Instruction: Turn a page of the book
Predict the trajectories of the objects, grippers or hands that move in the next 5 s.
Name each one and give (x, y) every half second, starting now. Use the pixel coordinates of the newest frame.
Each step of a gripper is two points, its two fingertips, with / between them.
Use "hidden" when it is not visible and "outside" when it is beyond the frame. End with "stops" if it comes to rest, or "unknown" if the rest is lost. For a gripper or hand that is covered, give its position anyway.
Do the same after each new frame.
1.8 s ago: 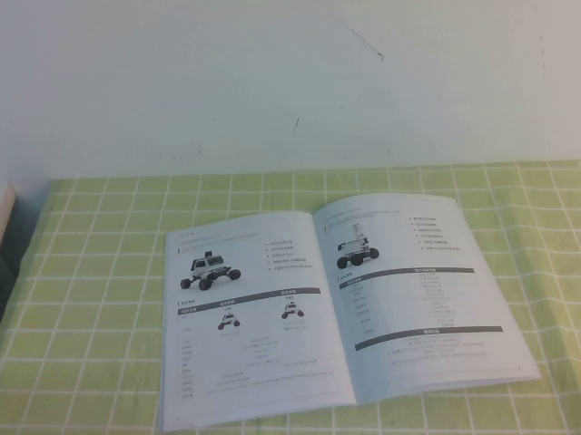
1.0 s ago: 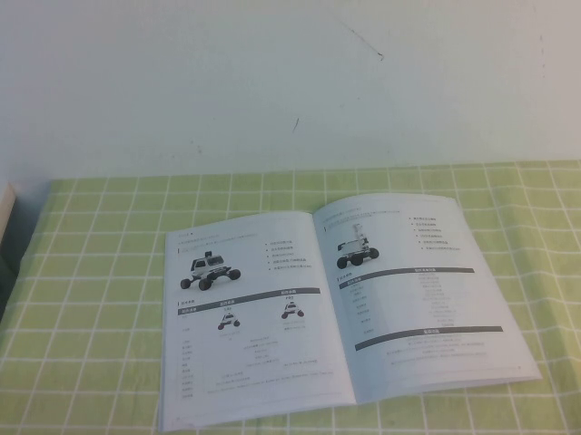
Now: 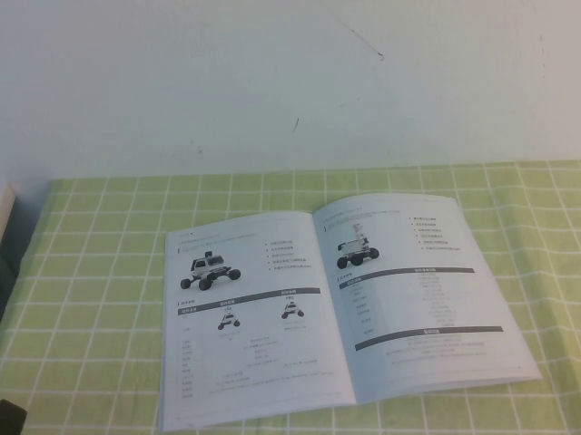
robot's left gripper: outside outside (26, 313)/(26, 313) (108, 254)/(108, 254) (264, 234)/(265, 235) (284, 300)/(284, 300) (287, 306)/(287, 306) stops
robot's right gripper: outside outside outside outside outside outside (532, 239)/(536, 240) (542, 246)/(542, 246) (477, 276)/(490, 277) (476, 276)/(493, 281) (474, 271)/(491, 275)

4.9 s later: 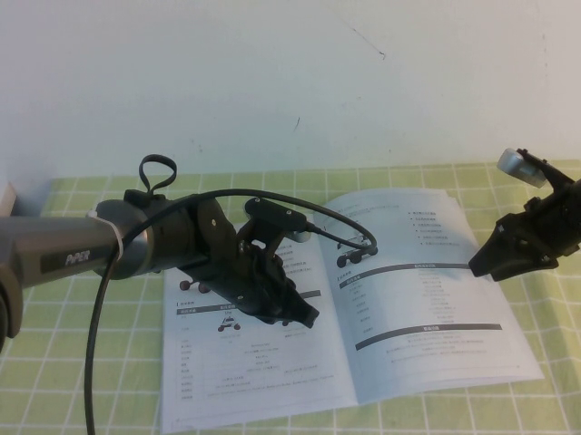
open white book: (341, 309) (341, 309) (341, 309) (342, 305) (342, 302) (342, 298) (342, 293) (341, 292) stops
robot's left gripper: (288, 308)/(288, 308) (288, 309)/(288, 309) (288, 309)/(288, 309) (288, 309)/(288, 309) (288, 309)/(288, 309) (288, 309)/(288, 309) (287, 309)/(287, 309) (284, 310)/(284, 310) (285, 257)/(285, 257) (451, 270)/(451, 270) (551, 342)/(551, 343)
robot's right gripper: (473, 270)/(490, 275) (475, 270)/(492, 275) (473, 269)/(490, 275) (460, 270)/(475, 278) (457, 234)/(470, 241) (465, 204)/(475, 208) (414, 208)/(423, 212) (387, 197)/(395, 201) (378, 191)/(386, 196) (365, 191)/(372, 196) (365, 191)/(372, 196)

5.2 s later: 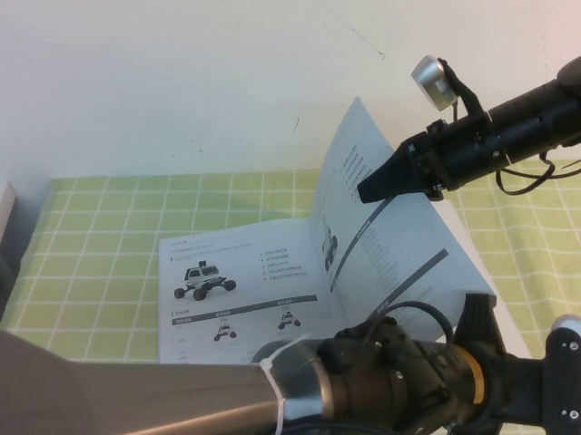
open white book: (337, 294) (335, 297) (334, 300) (334, 304) (336, 308) (338, 311) (342, 314) stops
robot's left gripper: (531, 369)/(531, 370) (472, 345)/(472, 345) (450, 338)/(450, 338) (421, 324)/(421, 324) (412, 341)/(412, 341) (410, 344)/(410, 344) (335, 275)/(335, 275) (278, 267)/(278, 267) (290, 270)/(290, 270) stops
robot's right gripper: (365, 191)/(372, 196) (367, 196)/(375, 200) (373, 206)/(381, 209) (395, 232)/(404, 232) (436, 271)/(440, 271) (441, 293)/(441, 293) (453, 300)/(453, 300) (474, 310)/(474, 310) (431, 180)/(431, 180) (411, 183)/(411, 183) (407, 207)/(407, 207)

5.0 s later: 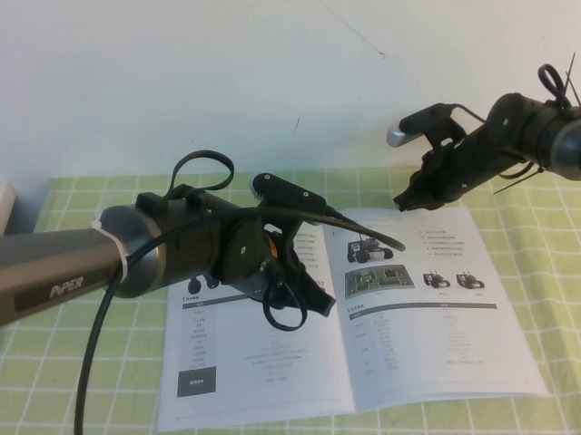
robot's left gripper: (287, 274)/(287, 274) (289, 278)/(289, 278) (226, 150)/(226, 150) (103, 240)/(103, 240) outside outside stops
robot's right gripper: (407, 207)/(407, 207) (435, 211)/(435, 211) (448, 99)/(448, 99) outside outside outside outside outside outside outside outside

